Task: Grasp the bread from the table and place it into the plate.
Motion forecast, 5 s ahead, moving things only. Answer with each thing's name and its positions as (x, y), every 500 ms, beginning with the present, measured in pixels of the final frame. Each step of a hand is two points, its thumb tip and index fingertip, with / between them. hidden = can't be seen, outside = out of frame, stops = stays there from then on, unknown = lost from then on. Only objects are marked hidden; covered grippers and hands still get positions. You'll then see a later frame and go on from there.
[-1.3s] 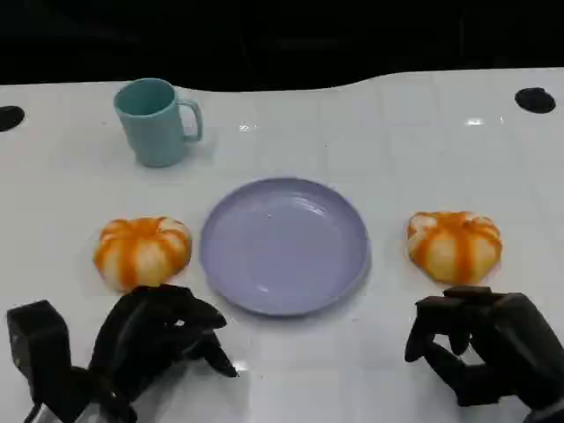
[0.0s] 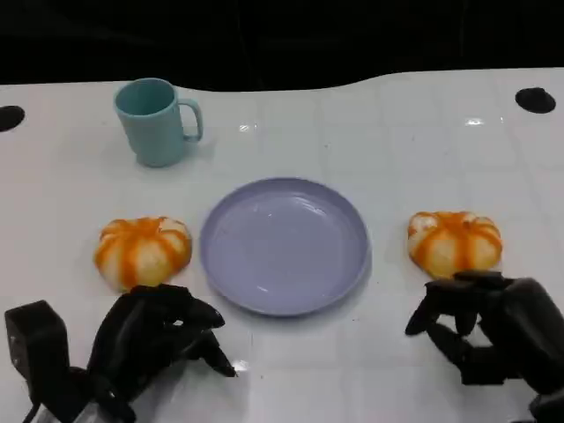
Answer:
orange striped bread: (455, 247) (455, 247) (455, 247) (455, 247) (451, 244) (448, 237) (432, 211) (380, 190) (311, 215) (294, 238) (279, 263)
right black robot hand: (427, 325)/(406, 333) (435, 317)/(412, 293) (443, 308)/(417, 253) (450, 300)/(422, 212) (444, 286)/(420, 215) (437, 274)/(420, 217) (419, 251)/(406, 201) (370, 232)/(355, 182) (311, 254)/(283, 206) (296, 257)/(268, 196) (284, 252)/(256, 179)

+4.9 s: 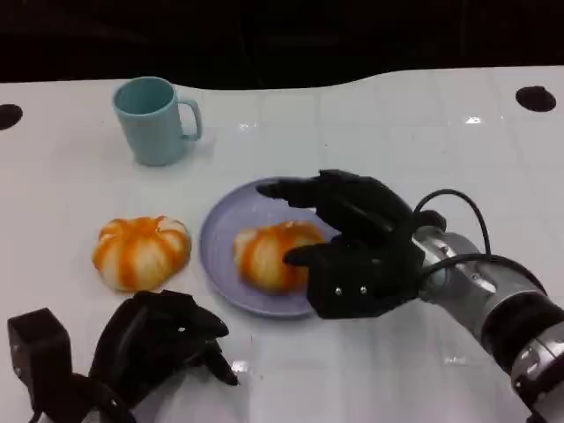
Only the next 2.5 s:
orange striped bread: (280, 256) (273, 266) stops
right black robot hand: (284, 259)/(256, 188) (308, 266)/(280, 187) (345, 287)/(317, 220) (374, 305)/(348, 262) (399, 323)/(376, 303) (424, 341)/(405, 345)

